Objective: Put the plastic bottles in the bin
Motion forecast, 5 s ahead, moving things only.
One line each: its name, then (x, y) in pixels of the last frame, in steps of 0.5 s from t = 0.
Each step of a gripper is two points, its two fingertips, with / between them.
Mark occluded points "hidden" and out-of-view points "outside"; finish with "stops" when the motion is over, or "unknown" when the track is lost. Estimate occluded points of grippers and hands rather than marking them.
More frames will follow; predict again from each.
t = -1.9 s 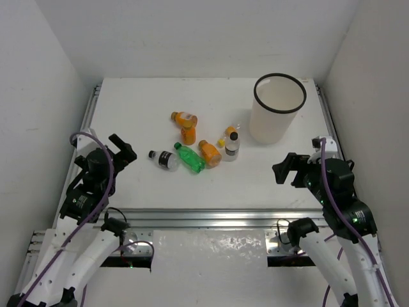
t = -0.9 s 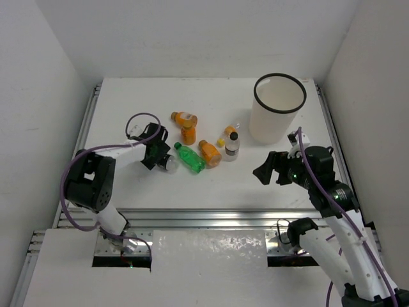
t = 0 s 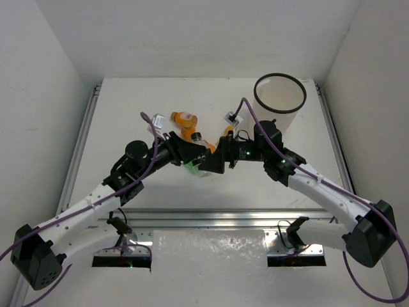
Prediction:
clear bottle with black label: (201, 154) (229, 116) (261, 111) hidden hidden hidden hidden hidden hidden hidden hidden
green bottle: (190, 158) (190, 158) (190, 158) (190, 158) (189, 158) (181, 170) (209, 145) (248, 109) (282, 83) (275, 111) hidden
robot's left gripper: (200, 147)/(205, 147) (181, 124)/(197, 117) (168, 147)/(188, 135) (170, 154)/(188, 143) (180, 153)/(186, 148) (170, 164)/(179, 158) (175, 152)/(183, 149) (169, 139)/(185, 131) (159, 137)/(180, 128) (173, 118)/(196, 113) (182, 124)/(196, 122)
robot's right gripper: (199, 166)/(207, 159) (215, 134)/(220, 133) (284, 81)/(295, 85) (278, 84)/(302, 92) (245, 123)/(267, 124) (220, 143)/(237, 138) (189, 163)/(200, 155) (192, 159)/(198, 157) (282, 78)/(293, 82) (276, 84)/(300, 90) (261, 113)/(284, 115)

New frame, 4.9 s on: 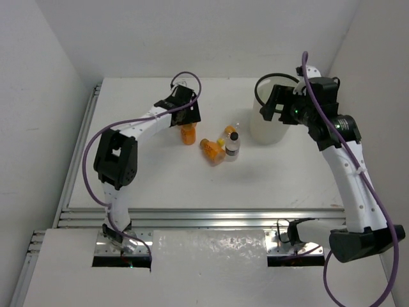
orange juice bottle: (188, 133) (188, 142) (191, 147) (197, 144) (244, 115) (278, 97) (276, 106) hidden hidden (273, 106) hidden
orange juice bottle: hidden (185, 120) (185, 120) (185, 120) (185, 120) (185, 120) (187, 120) (180, 127) (185, 134) (196, 141) (250, 96)
robot's left gripper: (180, 122)/(196, 119) (182, 136)/(189, 135) (188, 141)/(195, 140) (195, 141)/(201, 141) (148, 125)/(169, 114) (162, 123)/(182, 111) (180, 116)/(196, 104) (182, 129)/(191, 122) (191, 143)/(197, 149) (204, 149)/(208, 158) (176, 134)/(195, 132)
robot's right gripper: (263, 109)/(286, 112) (246, 123)/(267, 122) (196, 165)/(205, 146) (194, 158)/(198, 149) (253, 90)/(268, 88) (271, 84)/(295, 85) (266, 101)/(291, 102) (246, 119)/(269, 117) (202, 137)/(210, 133) (194, 143)/(197, 136) (240, 91)/(250, 92)

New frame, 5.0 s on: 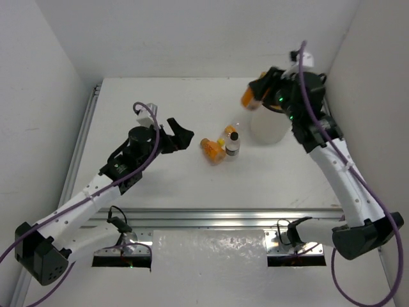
orange juice bottle: (254, 92) (276, 105) (276, 105) (276, 105) (276, 105) (276, 105) hidden (276, 105) hidden hidden hidden
orange juice bottle: (213, 151) (213, 151) (212, 152) (202, 158) (192, 155) (198, 144) (253, 99) (273, 100) stops
clear bottle with black cap: (232, 146) (232, 146) (232, 146) (232, 146) (232, 146) (232, 146) (232, 146) (232, 146) (232, 149) (231, 152) (230, 157)
robot's left gripper: (175, 136)/(194, 133) (182, 148)/(200, 135) (196, 154)/(212, 141) (202, 153)/(211, 145) (189, 143)/(198, 141) (199, 137)/(205, 139) (162, 124)/(180, 112) (186, 138)/(207, 137) (222, 129)/(242, 134) (237, 137)/(243, 139) (232, 142)/(237, 144)
robot's right gripper: (252, 84)/(262, 85) (279, 79)/(303, 87) (277, 86)/(301, 93) (252, 110)/(274, 113) (200, 161)/(210, 154) (189, 158)/(193, 153) (239, 105)/(252, 105) (270, 91)/(294, 96) (274, 110)/(299, 115) (266, 123)/(290, 126) (233, 152)/(245, 140)

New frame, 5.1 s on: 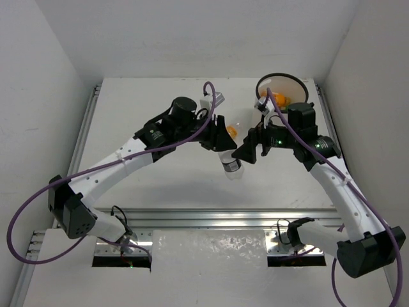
clear bottle with black cap: (229, 160) (234, 150) (281, 78) (282, 105) hidden (282, 107) (282, 107) hidden (282, 107) stops
clear bottle with yellow cap: (229, 134) (229, 134) (229, 134) (229, 134) (230, 134) (214, 135) (218, 143) (219, 135) (262, 107) (287, 98) (286, 101)
robot's left gripper: (232, 144)/(237, 146) (227, 125)/(238, 128) (181, 118)/(203, 113) (205, 120)/(225, 124) (230, 126)/(240, 132) (212, 136)/(218, 138) (217, 137)/(220, 142) (223, 136)/(226, 145) (160, 130)/(182, 124) (149, 151)/(172, 151) (142, 149)/(166, 147)
robot's right gripper: (231, 155)/(242, 141) (227, 160)/(229, 155) (270, 90)/(282, 92) (272, 93)/(296, 97) (262, 118)/(285, 120) (241, 135)/(254, 133) (229, 146)/(231, 134) (225, 135)/(225, 127) (267, 81)/(282, 84) (289, 78)/(304, 83) (278, 71)/(301, 77)

